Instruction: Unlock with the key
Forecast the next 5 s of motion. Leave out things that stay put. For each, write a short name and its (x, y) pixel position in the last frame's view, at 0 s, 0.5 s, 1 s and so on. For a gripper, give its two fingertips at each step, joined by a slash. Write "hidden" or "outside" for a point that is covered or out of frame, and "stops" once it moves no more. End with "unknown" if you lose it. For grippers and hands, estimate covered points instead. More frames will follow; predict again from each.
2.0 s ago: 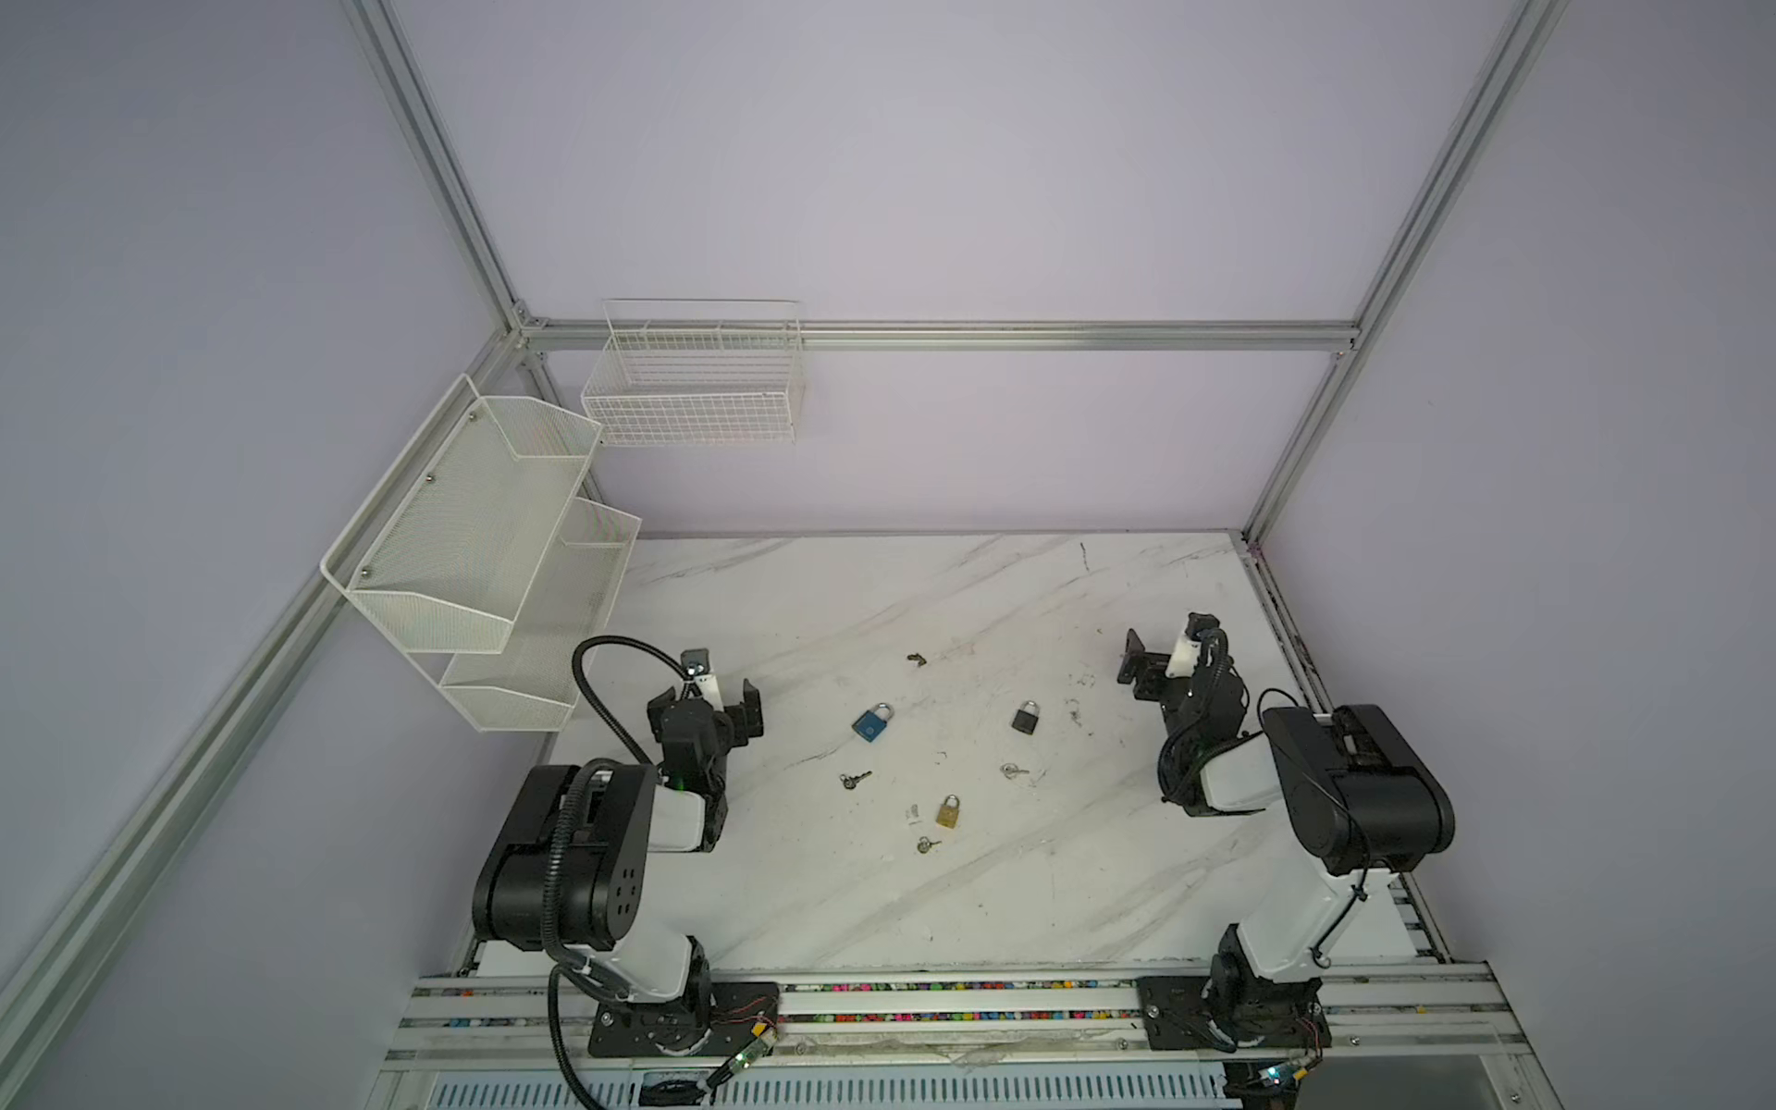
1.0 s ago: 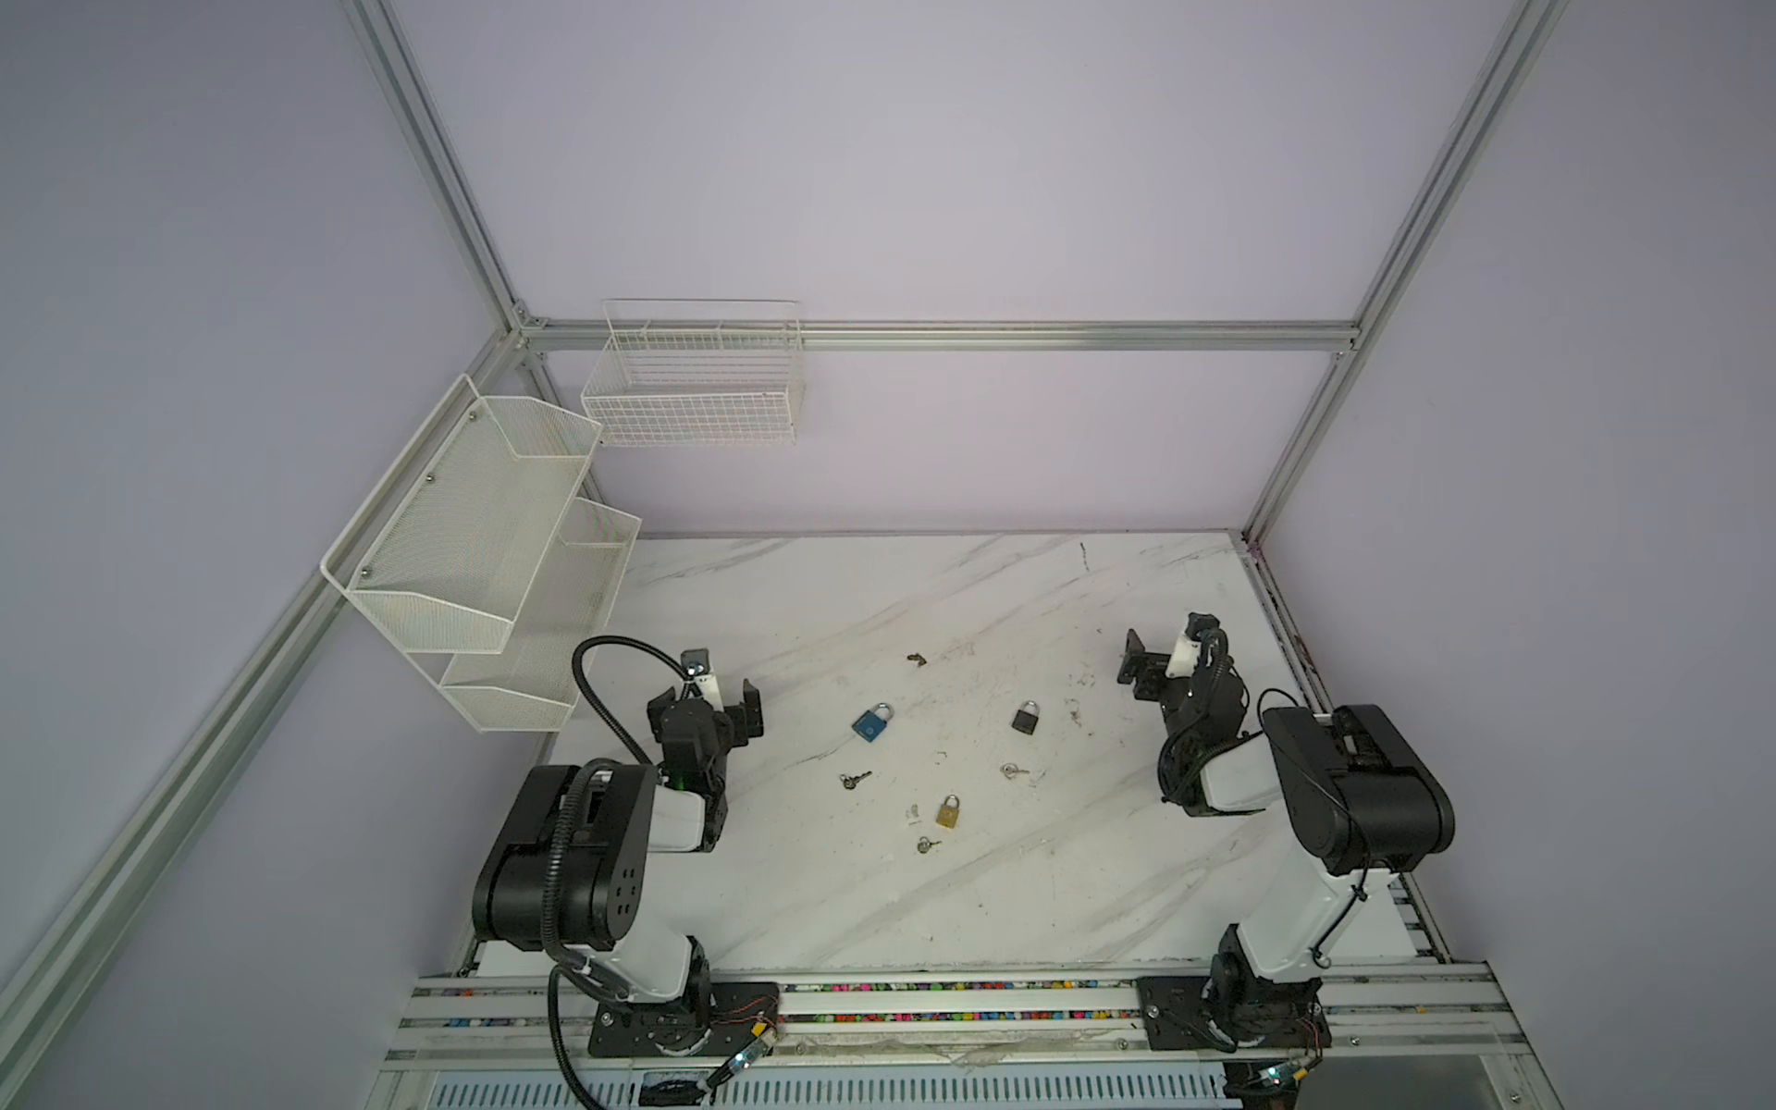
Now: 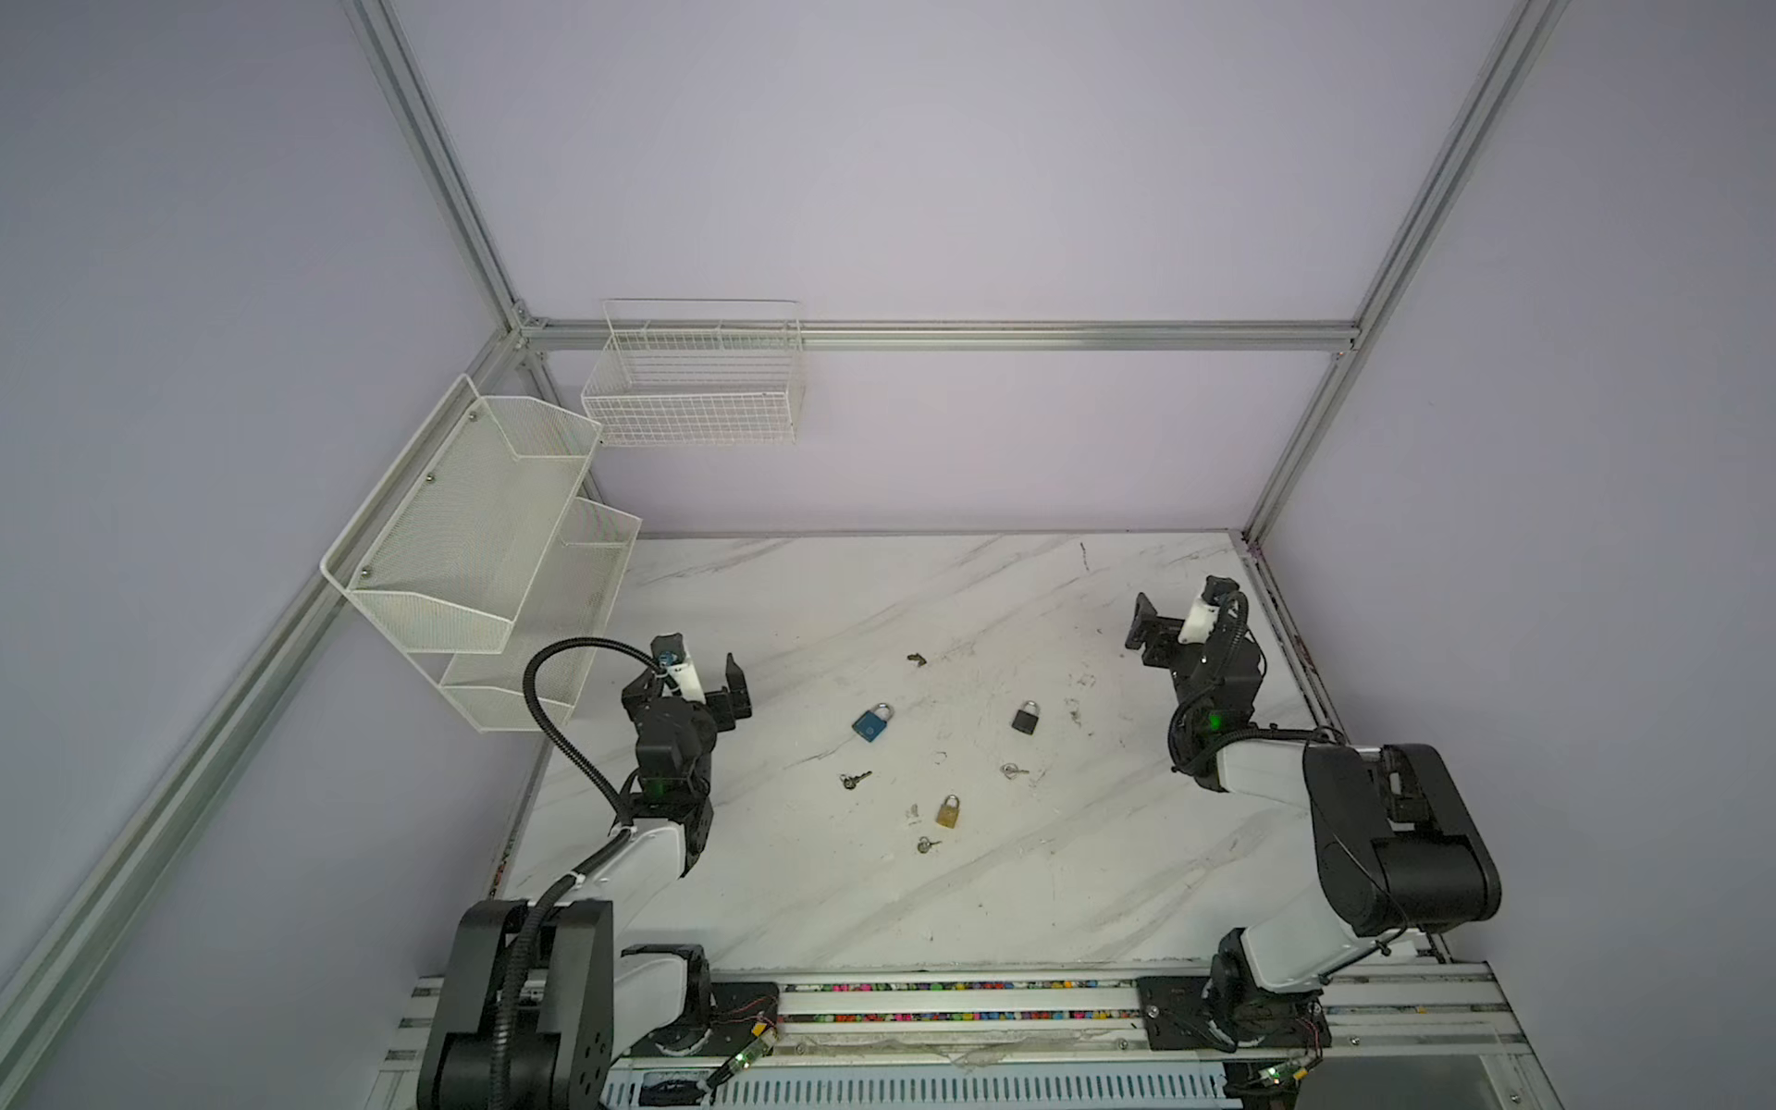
robot's left gripper: (655, 668)/(728, 658) (659, 681)/(720, 646) (718, 698)/(771, 667) (795, 731)/(852, 716) (839, 739)/(899, 735) (852, 738)/(916, 736) stops
robot's right gripper: (1139, 597)/(1206, 605) (1190, 591)/(1241, 631) (1135, 615)/(1182, 651) (1040, 674)/(1097, 697) (1001, 727)/(1056, 739) (989, 757)/(1034, 762) (975, 763)/(1017, 763) (966, 779)/(1001, 776) (971, 774)/(994, 771) (977, 778)/(999, 775) (986, 779)/(1003, 776)

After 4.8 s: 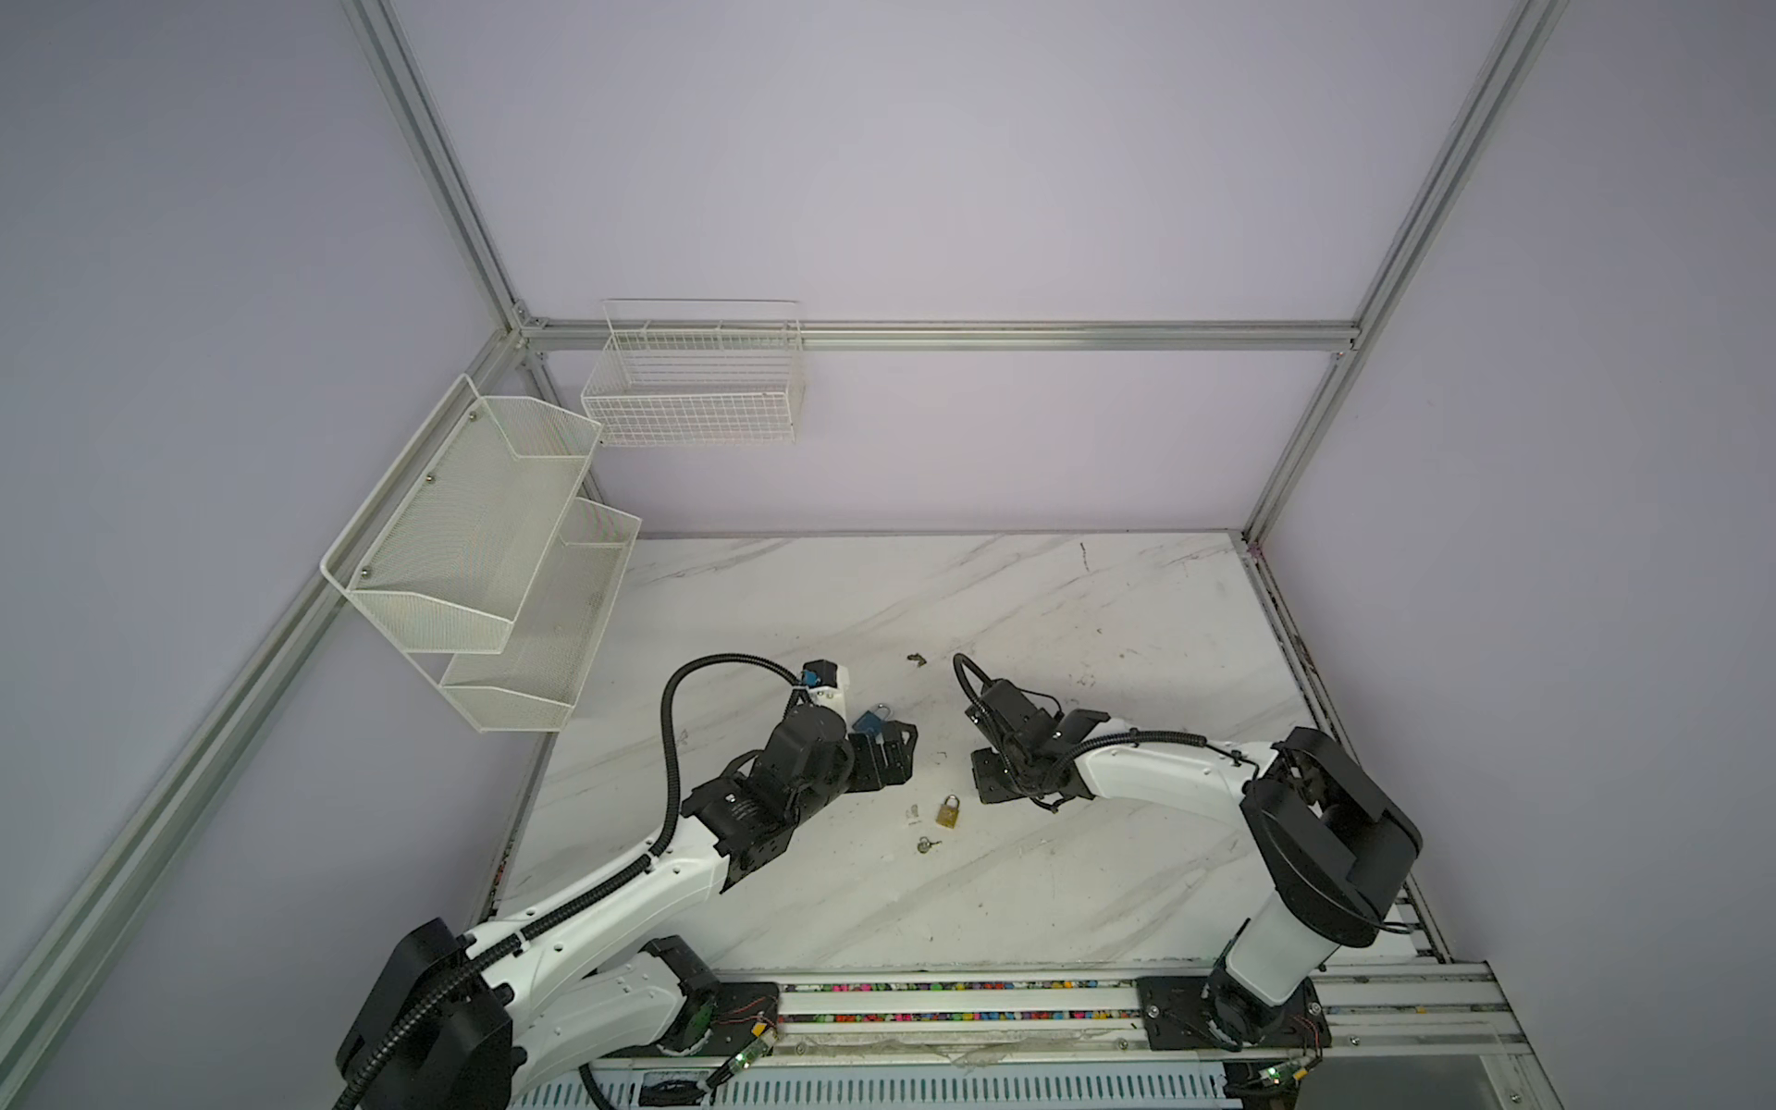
robot's left gripper: (850, 738)/(913, 731) (852, 739)/(915, 732) (855, 740)/(916, 730) (872, 710)/(930, 701) (889, 646)/(940, 668) (920, 623)/(955, 654) (947, 626)/(964, 644) (954, 633)/(967, 647) (960, 639)/(966, 645) (953, 631)/(954, 632) (949, 636)/(951, 638)
robot's right gripper: (984, 779)/(1003, 775) (994, 781)/(1003, 779) (995, 770)/(998, 770) (966, 696)/(969, 696) (958, 630)/(961, 631) (943, 628)/(946, 628) (944, 626)/(947, 626) (948, 619)/(951, 619) (951, 615)/(955, 615) (950, 613)/(965, 612) (962, 618)/(992, 629)

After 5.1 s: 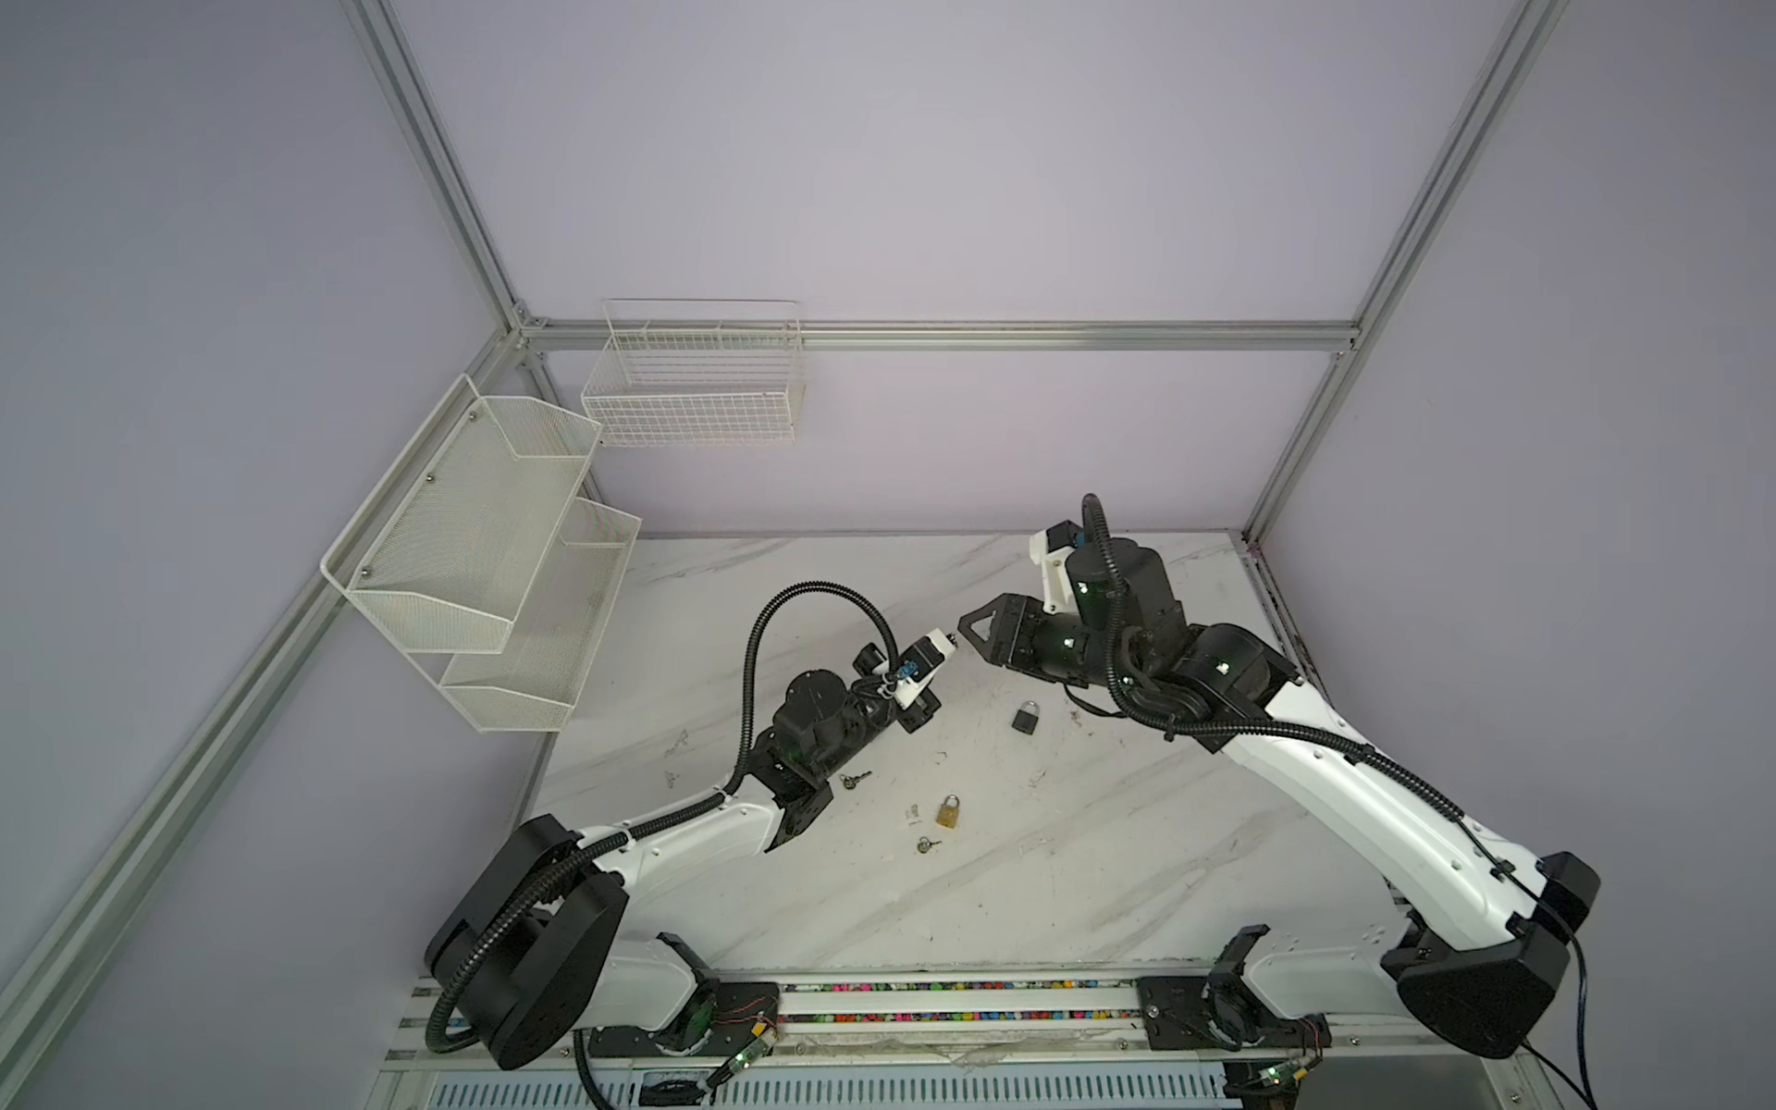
silver key with ring: (955, 633) (952, 638) hidden hidden hidden hidden hidden hidden (980, 608) (985, 600) (978, 593)
robot's left gripper: (950, 638)/(951, 640) (954, 636)/(955, 637) (955, 636)/(957, 638) (956, 637)/(957, 639) (956, 633)/(957, 634) (953, 623)/(954, 624) (966, 615)/(967, 617) (968, 617)/(970, 619) (964, 612)/(973, 623) (921, 588)/(964, 627) (929, 612)/(950, 611)
robot's right gripper: (960, 624)/(990, 635) (954, 633)/(980, 645) (950, 634)/(968, 642) (952, 633)/(966, 638) (954, 631)/(965, 636) (950, 626)/(959, 631) (961, 617)/(972, 624) (970, 617)/(976, 621) (975, 616)/(979, 619) (1008, 594)/(1012, 596) (973, 607)/(976, 608)

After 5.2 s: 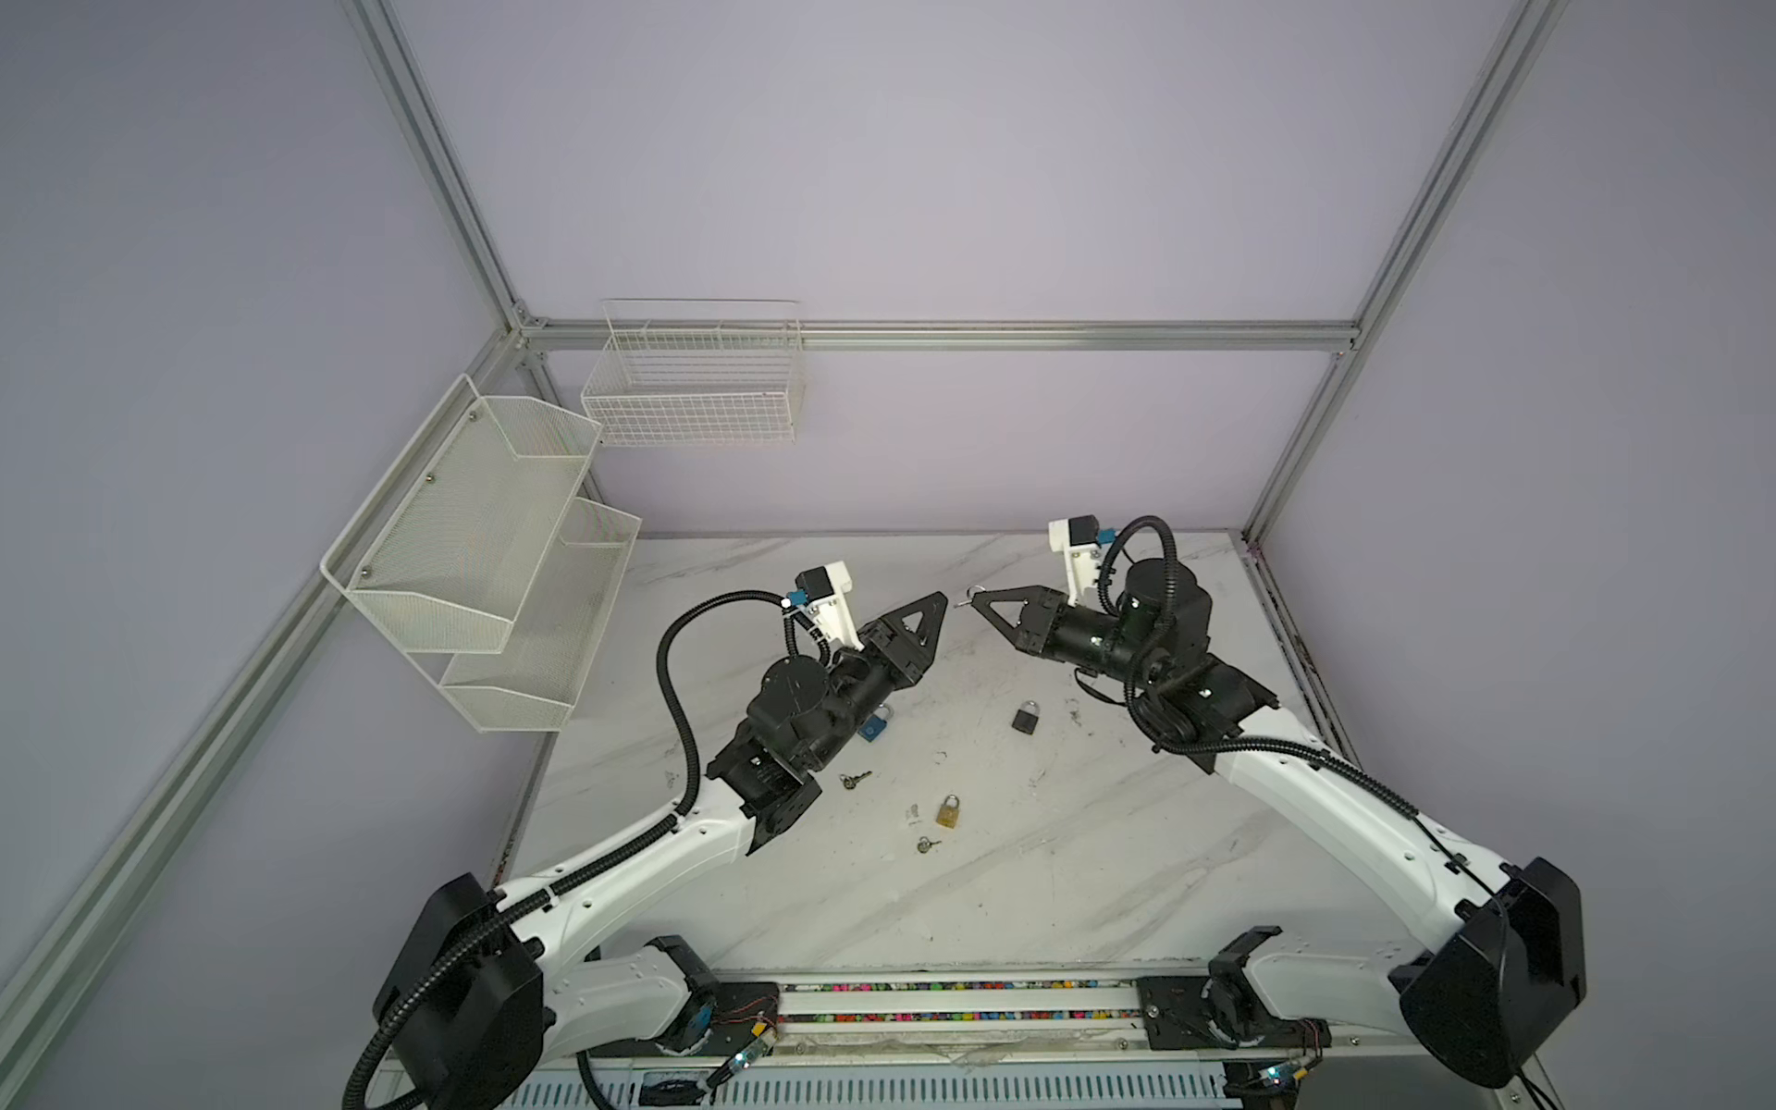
silver key with ring: (971, 591) (971, 583) (974, 582) (973, 579) (968, 574) (975, 572) (978, 574) (985, 586) (985, 613) stops
robot's left gripper: (931, 603)/(943, 597) (951, 593)/(956, 587) (950, 581)/(954, 575) (957, 573)/(960, 568) (961, 572)/(964, 568) (968, 571)/(969, 569) (968, 572)/(968, 571) (974, 572)/(975, 572) (980, 600)/(982, 601) stops
robot's right gripper: (974, 601)/(976, 601) (979, 591)/(981, 591) (982, 591)/(984, 592) (977, 589)/(979, 590) (976, 582)/(978, 583) (980, 576)/(982, 577) (980, 576)/(988, 580) (1002, 594)/(1022, 601) (1013, 609)/(1036, 611) (999, 618)/(1022, 620) (991, 621)/(1015, 622)

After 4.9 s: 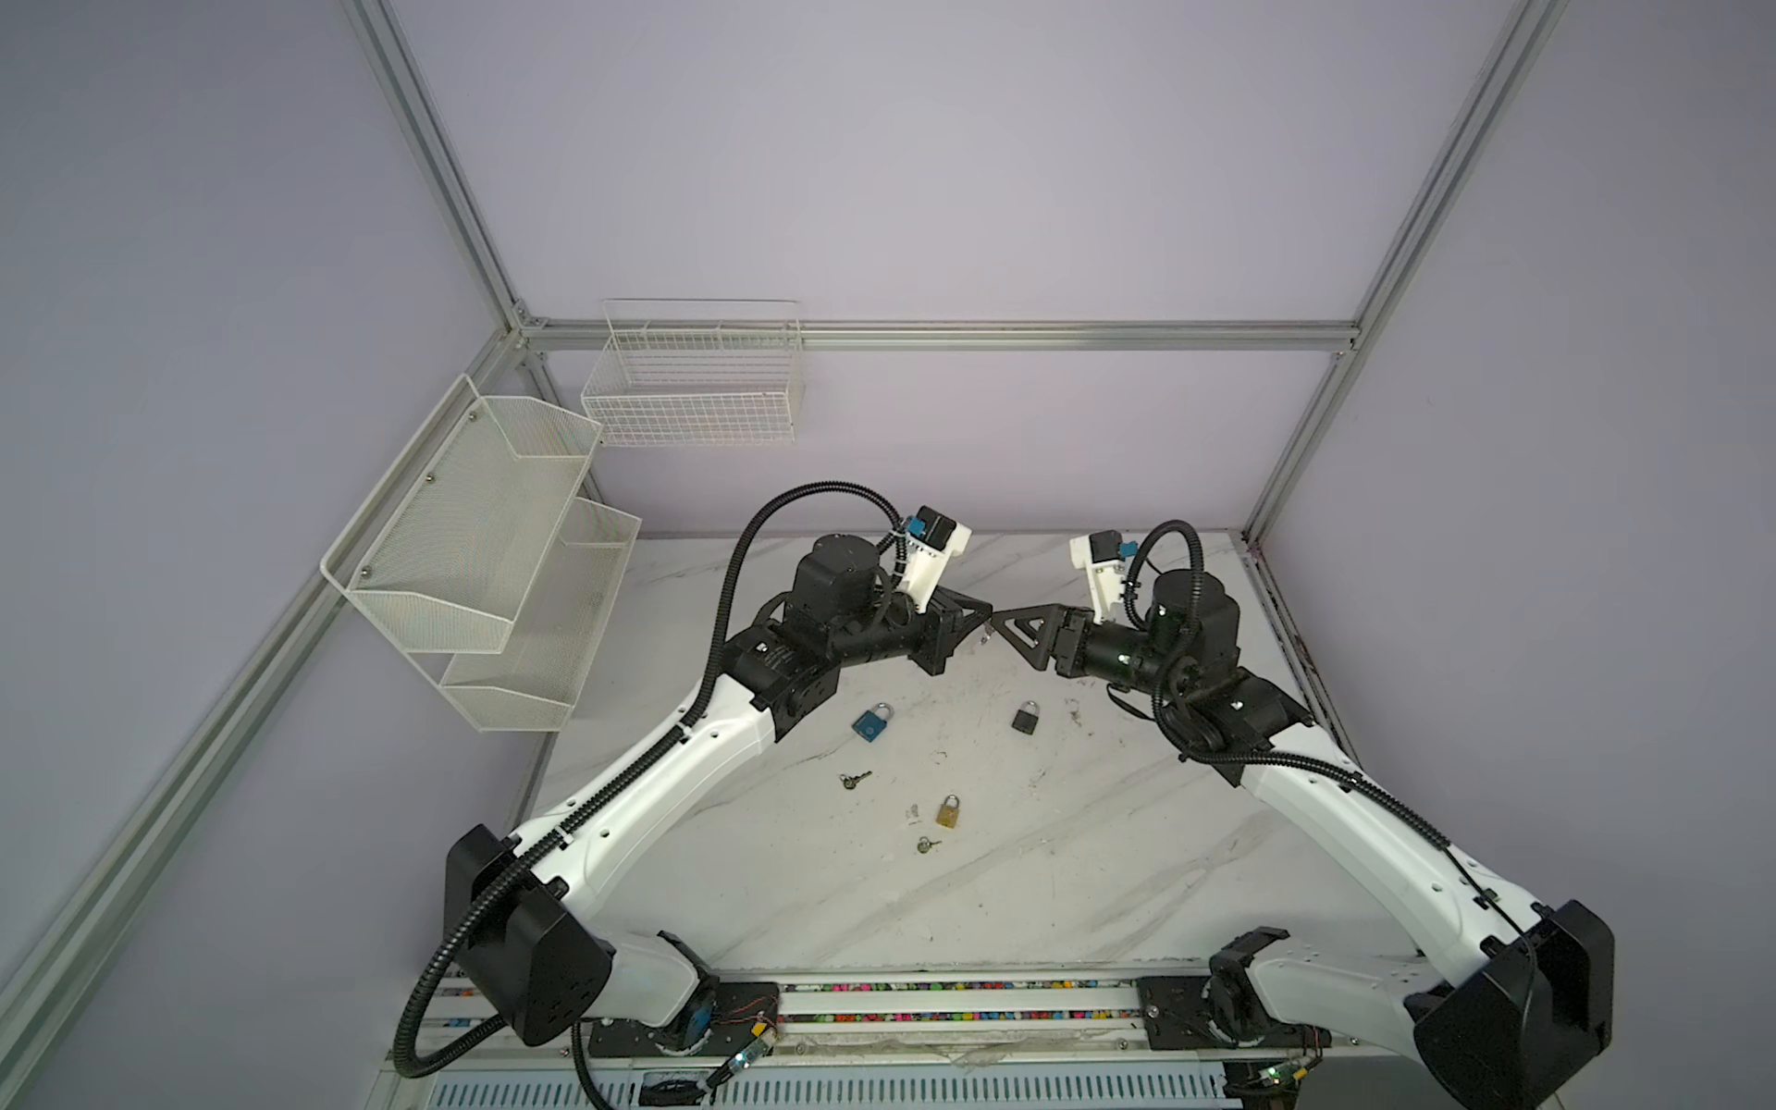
silver key with ring: (991, 624) (996, 616) (1010, 616) (1013, 616) (1013, 616) (1013, 616) (1022, 611) (1060, 638) (1101, 675) (1114, 702) (1113, 702)
robot's left gripper: (988, 609)/(989, 610) (994, 602)/(995, 603) (1008, 598)/(1009, 599) (1015, 602)/(1016, 603) (1015, 602)/(1016, 603) (1013, 601)/(1015, 602) (1011, 595)/(1018, 599) (973, 550)/(1012, 561) (995, 669)/(1040, 675) (1007, 701)/(1050, 715) (1009, 708)/(1040, 722)
robot's right gripper: (991, 620)/(1015, 621) (998, 627)/(1020, 626) (1021, 632)/(1026, 626) (1017, 625)/(1018, 620) (1017, 627)/(1017, 624) (1018, 625)/(1018, 624) (1024, 621)/(1024, 621) (1060, 616)/(1061, 616) (1105, 689)/(1107, 691) (1116, 710)/(1118, 712) (1116, 708)/(1118, 710)

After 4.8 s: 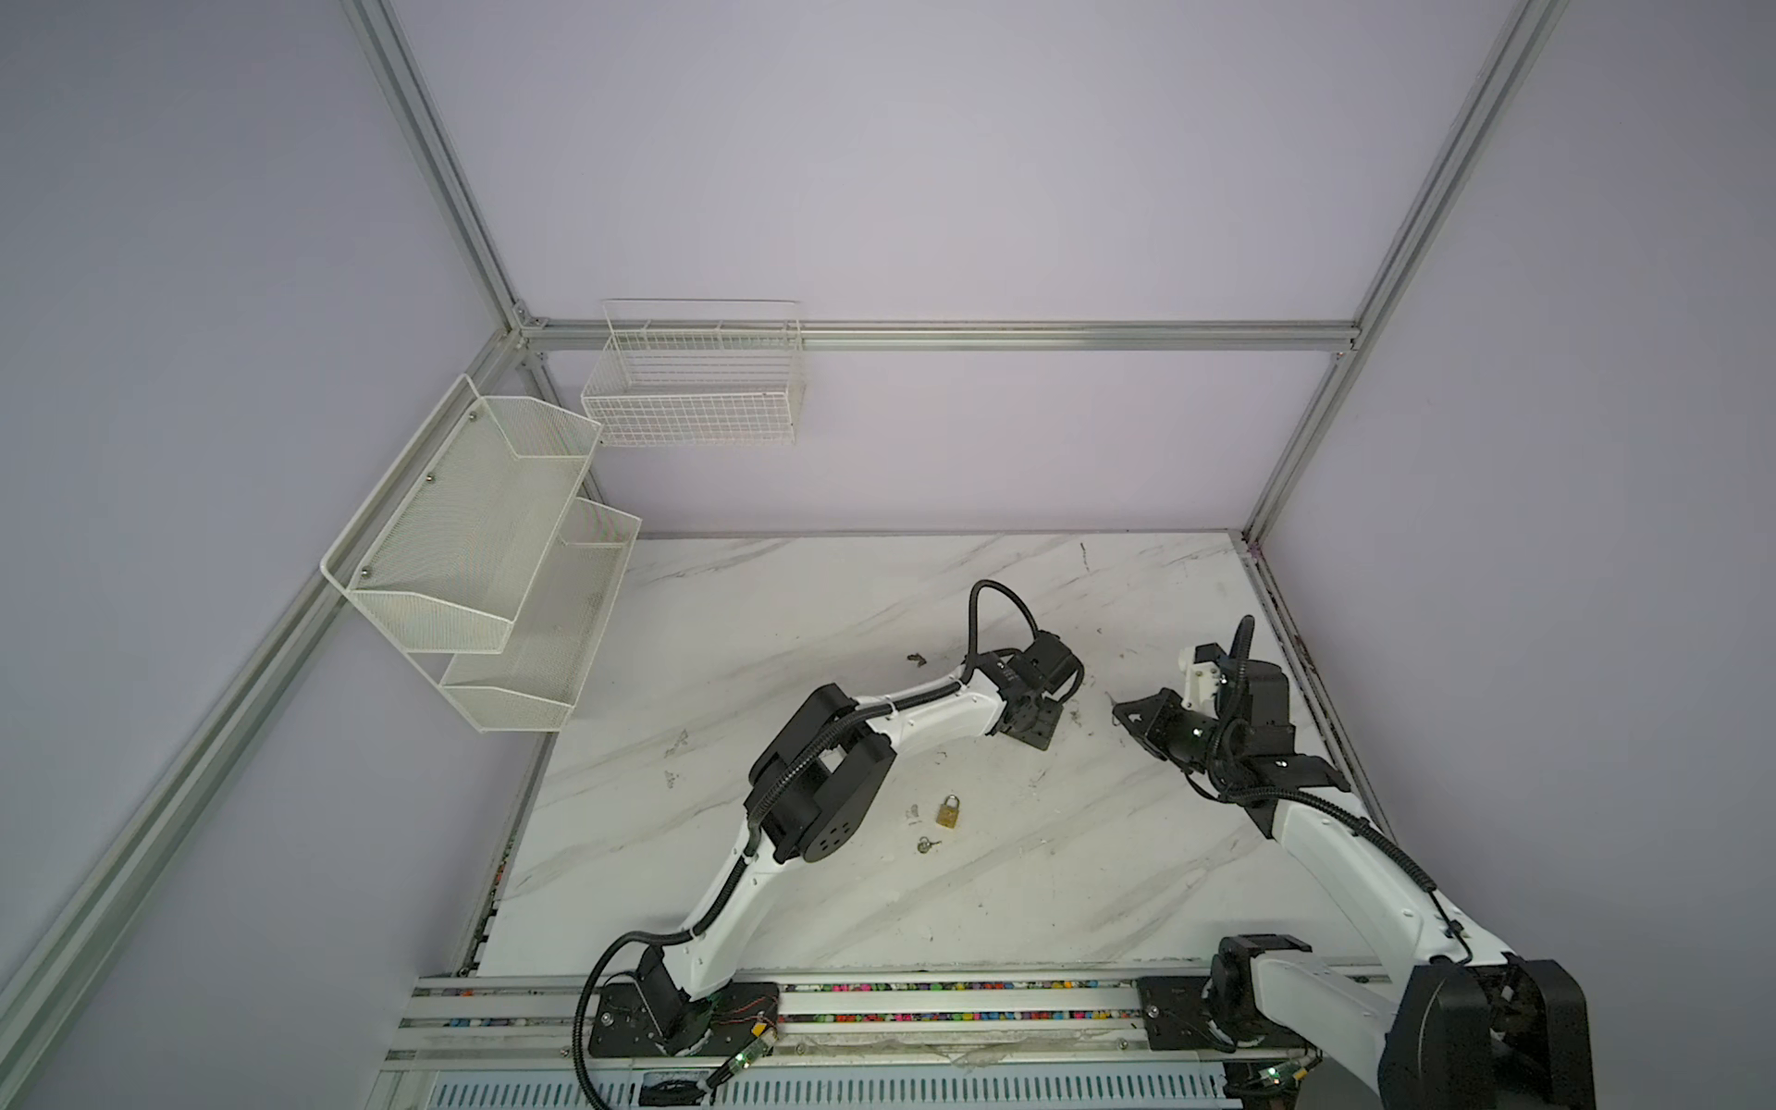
silver key with ring: (1113, 702) (1113, 702) (1110, 702) (1110, 700) (1111, 698) (1118, 689) (1072, 677) (1002, 688) (977, 691) (971, 683) (966, 674)
robot's left gripper: (1007, 708)/(1043, 724) (1007, 710)/(1033, 723) (1010, 712)/(1036, 725) (1015, 710)/(1035, 720) (1016, 712)/(1036, 721) (1013, 712)/(1030, 718) (977, 652)/(994, 645) (960, 659)/(973, 646) (949, 655)/(960, 642) stops
robot's right gripper: (1116, 710)/(1118, 712) (1115, 708)/(1118, 710) (1113, 710)/(1115, 712) (1113, 709)/(1115, 711) (1114, 707)/(1116, 709) (1123, 697)/(1125, 699) (1085, 684)/(1088, 685) (1007, 696)/(1009, 697) (983, 700)/(986, 700) (977, 691)/(980, 691) (972, 682)/(975, 682)

